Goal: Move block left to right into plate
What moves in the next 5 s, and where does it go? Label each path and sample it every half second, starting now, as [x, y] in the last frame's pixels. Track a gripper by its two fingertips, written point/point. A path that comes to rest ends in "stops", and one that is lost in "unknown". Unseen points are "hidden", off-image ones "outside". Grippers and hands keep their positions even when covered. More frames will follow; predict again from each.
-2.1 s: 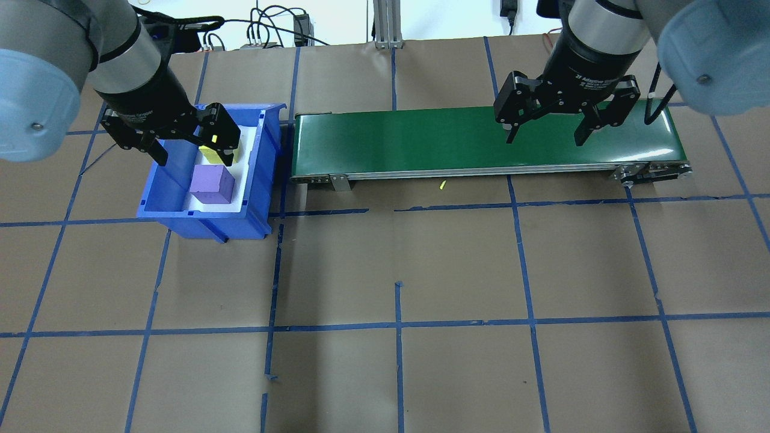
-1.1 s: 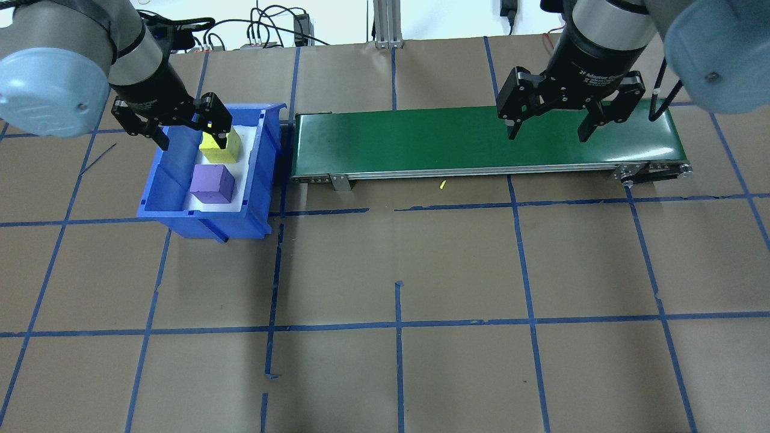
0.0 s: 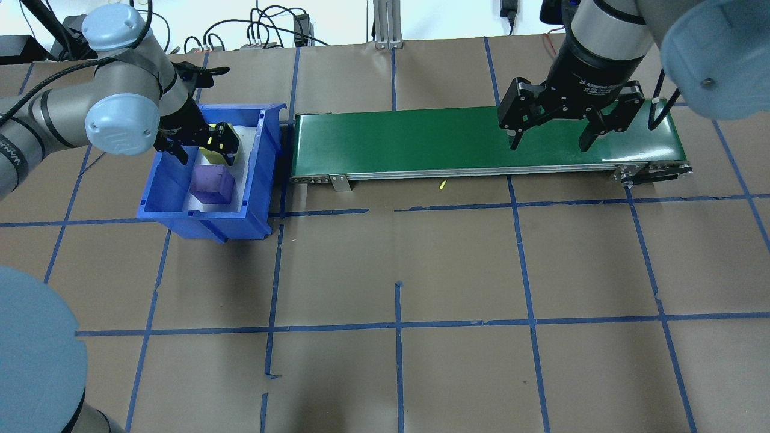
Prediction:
purple block: [212, 184] [213, 183] [211, 175] [218, 148] [242, 128] [294, 126] [315, 132] [326, 131] [341, 130] [357, 130] [371, 129]
robot's left gripper: [196, 171]/[229, 172] [211, 179]/[219, 179] [202, 165]/[210, 165] [210, 134]/[218, 133] [253, 115]/[262, 114] [292, 118]/[307, 117] [293, 123]/[336, 120] [292, 115]/[336, 110] [252, 107]/[298, 100] [206, 115]/[251, 113] [198, 122]/[240, 124]

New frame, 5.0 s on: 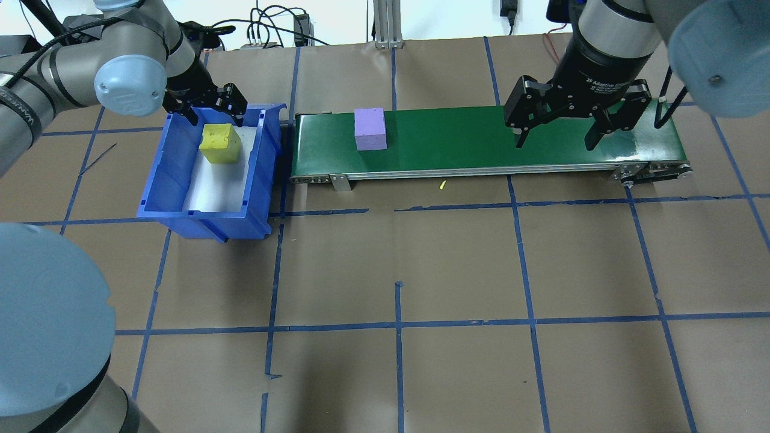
purple block: [371, 129] [382, 128] [403, 127] [419, 127] [435, 126] [451, 126] [466, 125] [482, 125] [497, 124] [512, 124] [527, 123]
yellow block: [220, 144] [220, 144] [220, 144] [220, 144] [219, 144] [215, 142] [217, 126] [261, 116] [316, 123] [331, 138] [334, 149]
robot's left gripper: [198, 122]/[240, 123] [201, 125]/[241, 128] [200, 128]/[240, 132] [201, 133]/[241, 137] [213, 143]/[232, 145] [211, 143]/[219, 143] [204, 124]/[212, 123] [256, 115]/[266, 113] [320, 123]/[330, 122] [313, 135]/[350, 134] [306, 144]/[350, 144]
robot's right gripper: [520, 142]/[585, 145] [518, 143]/[584, 146] [519, 144]/[585, 147] [521, 143]/[586, 146] [521, 144]/[587, 147] [523, 145]/[589, 148] [522, 147]/[589, 150] [527, 152]/[594, 154] [533, 155]/[601, 157] [538, 157]/[606, 159] [540, 159]/[608, 161]

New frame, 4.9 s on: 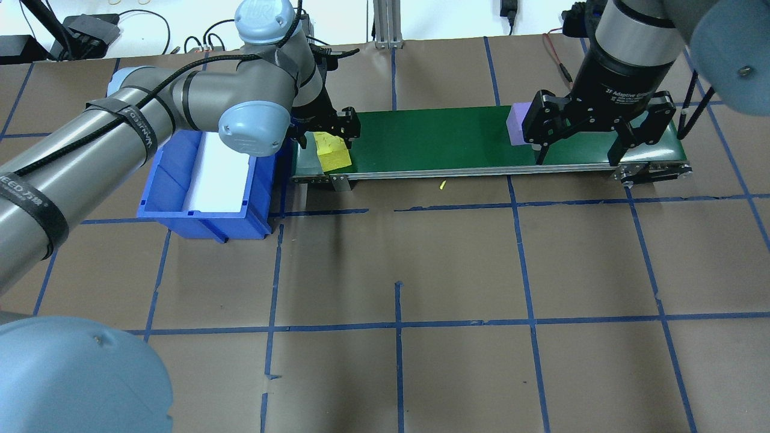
purple block: [526, 123] [542, 123] [559, 123] [577, 122] [592, 121] [612, 121] [699, 118] hidden hidden hidden hidden
yellow block: [332, 149] [348, 147] [363, 146] [379, 146] [395, 144] [410, 143] [426, 143] [442, 142] [458, 142] [475, 141] [492, 140]
robot's left gripper: [307, 145]/[350, 145] [288, 130]/[335, 131] [259, 146]/[314, 149] [190, 199]/[257, 202] [128, 189]/[190, 188] [124, 153]/[186, 153] [131, 157]/[192, 156] [137, 161]/[197, 160] [138, 157]/[198, 157] [171, 158]/[229, 163] [167, 151]/[227, 156]
robot's right gripper: [540, 159]/[608, 161] [539, 158]/[608, 160] [539, 164]/[601, 166] [560, 125]/[617, 122] [588, 113]/[636, 110] [599, 125]/[614, 124] [682, 122]/[695, 121] outside outside outside outside

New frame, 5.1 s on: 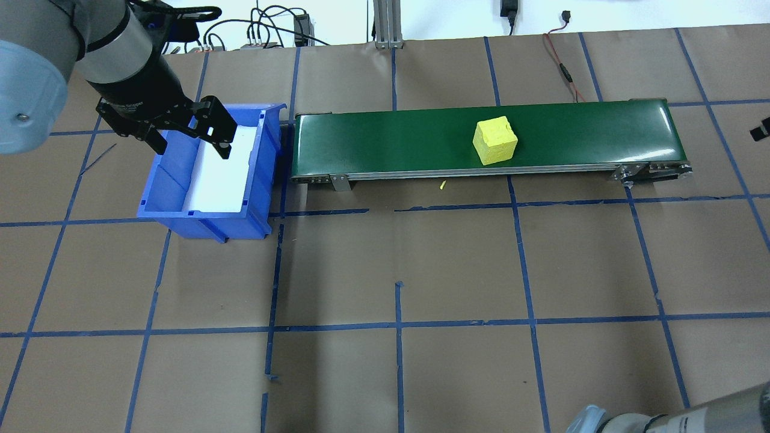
yellow block: [494, 140] [512, 139] [528, 138] [542, 139] [581, 136] [678, 146] [764, 168] hidden hidden hidden hidden
robot's left gripper: [164, 150]/[224, 154] [150, 153]/[212, 153] [150, 161]/[213, 159] stops
robot's right gripper: [755, 137]/outside [608, 103]/[648, 87] [542, 114]/[579, 103] [530, 129]/[565, 120] [568, 140]/[574, 138] [671, 138]/[678, 136] outside outside outside outside outside

